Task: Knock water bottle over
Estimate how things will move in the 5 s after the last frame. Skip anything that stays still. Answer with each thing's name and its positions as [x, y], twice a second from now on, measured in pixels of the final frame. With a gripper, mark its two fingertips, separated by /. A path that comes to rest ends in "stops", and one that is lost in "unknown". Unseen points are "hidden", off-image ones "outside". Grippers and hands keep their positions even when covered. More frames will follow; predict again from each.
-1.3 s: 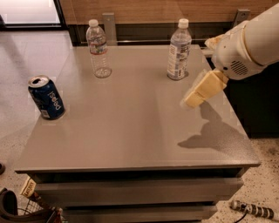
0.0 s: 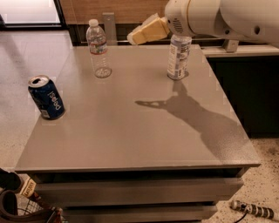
robot gripper with yellow fingers: [130, 40]/[178, 2] [127, 45]/[176, 2] [115, 54]/[162, 15] [102, 61]/[148, 30] [94, 66]/[137, 40] [88, 65]/[129, 41] [83, 61]/[123, 37] [87, 53]/[108, 41] [90, 51]/[104, 43] [88, 52]/[102, 44] [86, 51]/[101, 41]

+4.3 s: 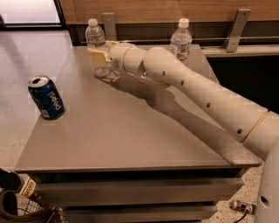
clear water bottle with red-striped label: [97, 50] [96, 49] [95, 49] [94, 48] [91, 44] [77, 32] [84, 27] [102, 28] [110, 39] [114, 55] [119, 71]
robot gripper with yellow fingers: [89, 51]/[103, 44] [87, 51]/[101, 42] [86, 51]/[100, 41] [85, 50]/[99, 39] [82, 47]/[97, 36] [67, 37]/[82, 24] [74, 33]/[86, 21] [92, 34]/[102, 21] [100, 45]/[110, 32] [104, 61]/[113, 49] [108, 77]/[116, 65]

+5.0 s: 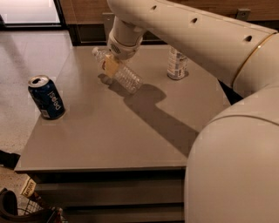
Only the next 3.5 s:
clear water bottle with red-striped label: [119, 71] [116, 77] [114, 77] [113, 78] [109, 81] stops
robot gripper with yellow fingers: [108, 77]/[116, 65] [106, 83]/[114, 71] [104, 84]/[112, 71] [102, 85]/[116, 68] [95, 89]/[128, 58] [95, 86]/[129, 55] [96, 77]/[133, 46] [96, 67]/[137, 35]

